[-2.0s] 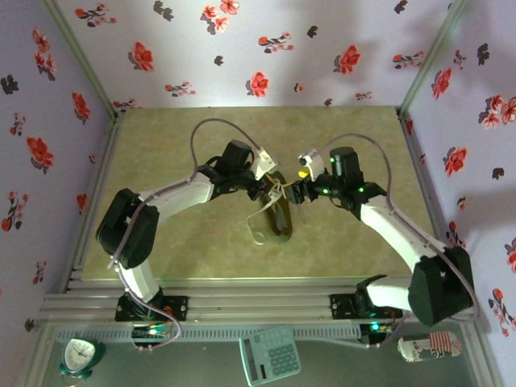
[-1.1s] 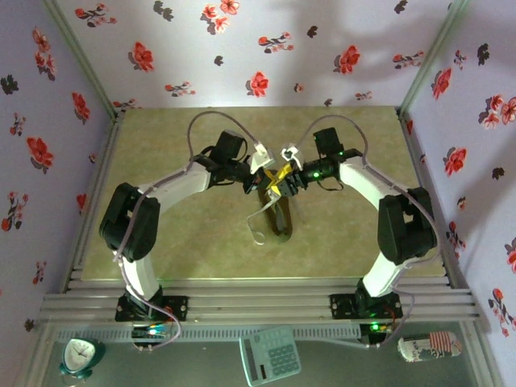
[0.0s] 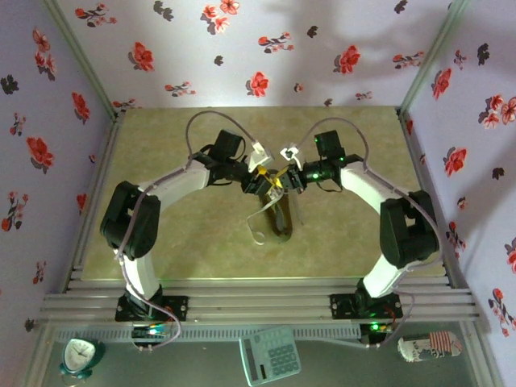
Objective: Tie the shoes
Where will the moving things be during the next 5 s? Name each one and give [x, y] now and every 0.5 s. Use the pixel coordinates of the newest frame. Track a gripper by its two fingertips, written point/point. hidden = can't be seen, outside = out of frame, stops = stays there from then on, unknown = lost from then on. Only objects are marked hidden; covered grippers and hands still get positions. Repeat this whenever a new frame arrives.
white shoelace: [272, 204] [271, 203] [271, 203] [271, 203] [270, 201] [268, 194] [269, 191] stops
robot's left gripper: [269, 176]/[274, 186] [244, 183]/[258, 196] [243, 209]/[259, 220] [242, 216]/[254, 222] [237, 215]/[238, 215] [243, 177]/[244, 177] [253, 149]/[254, 150] [233, 195]/[247, 206] [222, 181]/[240, 181] stops

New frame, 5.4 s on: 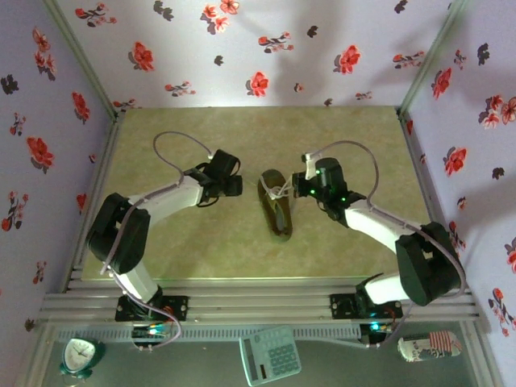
robot's left gripper: [217, 184]/[236, 184] [232, 179]/[250, 181] [252, 174]/[269, 178] [247, 172]/[264, 176] [226, 168]/[248, 171] [214, 177]/[236, 176] [214, 176]/[235, 173] [212, 179]/[234, 173] [204, 179]/[228, 173] [205, 179]/[230, 175] [215, 178]/[236, 177]
robot's right gripper: [295, 175]/[295, 175] [302, 179]/[303, 179] [291, 175]/[292, 175] [294, 176]/[295, 176] [291, 174]/[292, 174] [279, 169]/[280, 169] [268, 173]/[269, 173] [263, 176]/[263, 176] [262, 174]/[263, 174] [264, 173]/[265, 173] [290, 174]/[291, 174]

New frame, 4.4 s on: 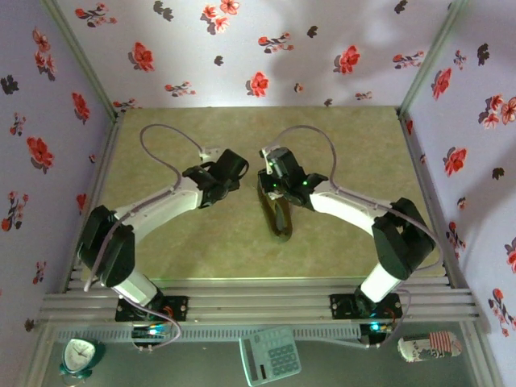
robot's left gripper: [204, 180]/[228, 175] [212, 177]/[236, 177] [220, 179]/[239, 178] [231, 172]/[248, 170] [238, 176]/[252, 175] [243, 178]/[246, 178] [239, 167]/[239, 167] [239, 152]/[239, 152] [243, 139]/[243, 140] [219, 153]/[239, 164] [205, 161]/[233, 162]
robot's right gripper: [262, 174]/[263, 174] [286, 174]/[287, 174] [294, 180]/[294, 180] [295, 185]/[296, 185] [293, 186]/[294, 186] [290, 181]/[290, 181] [290, 181]/[290, 182] [292, 181]/[293, 181] [293, 181]/[293, 181] [288, 186]/[288, 186] [282, 176]/[282, 176]

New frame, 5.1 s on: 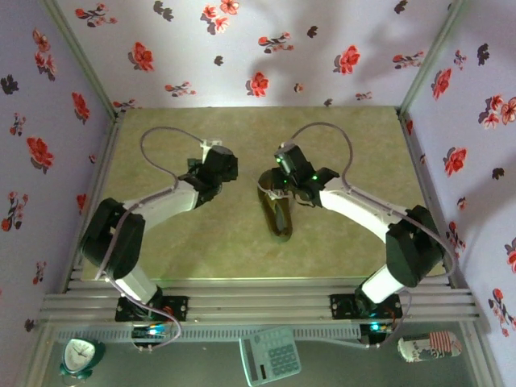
robot's left gripper: [199, 161]/[228, 160] [189, 172]/[218, 165] [200, 172]/[230, 166] [202, 170]/[232, 167] [197, 168]/[222, 161] [224, 172]/[246, 161] [234, 173]/[252, 161] [230, 177]/[246, 165] [234, 171]/[241, 167] [233, 159]/[233, 159] [230, 151]/[230, 151]
robot's right gripper: [279, 175]/[280, 175] [274, 176]/[274, 176] [276, 178]/[276, 178] [282, 187]/[283, 186] [290, 198]/[290, 198] [293, 200]/[294, 200] [292, 203]/[293, 203] [292, 204]/[293, 204] [293, 205]/[294, 205] [287, 190]/[287, 190] [287, 184]/[287, 184]

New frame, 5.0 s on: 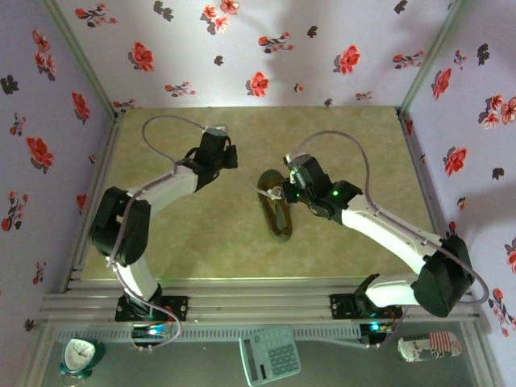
robot's left gripper: [230, 151]/[230, 151] [237, 150]/[237, 150] [243, 165]/[244, 165] [243, 177]/[244, 177] [241, 183]/[241, 184] [240, 189]/[240, 189] [257, 146]/[257, 147] [266, 139]/[277, 152] [250, 147]/[270, 149] [248, 170]/[265, 167] [244, 171]/[260, 167]
robot's right gripper: [287, 183]/[287, 183] [281, 178]/[281, 178] [283, 182]/[283, 182] [280, 188]/[280, 188] [284, 191]/[285, 191] [283, 195]/[283, 195] [283, 197]/[284, 197] [284, 197]/[285, 197] [286, 197]/[287, 197] stops

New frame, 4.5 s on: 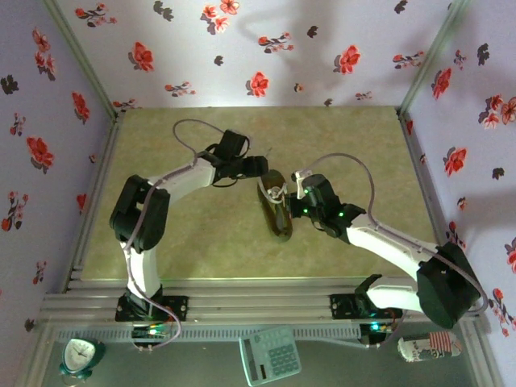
robot's left gripper: [248, 170]/[265, 167] [244, 171]/[260, 167] [251, 171]/[263, 168] [267, 181]/[274, 179] [271, 187]/[278, 185] [272, 189]/[277, 188] [270, 189]/[271, 189] [263, 193]/[264, 193] [243, 182]/[255, 182] [259, 179]/[270, 184] [265, 186]/[273, 193]
robot's right gripper: [287, 197]/[288, 197] [289, 196]/[290, 196] [292, 202]/[292, 202] [290, 201]/[291, 201] [291, 201]/[291, 201] [291, 201]/[291, 201] [292, 202]/[293, 202] [292, 198]/[292, 198] [287, 206]/[287, 206] stops

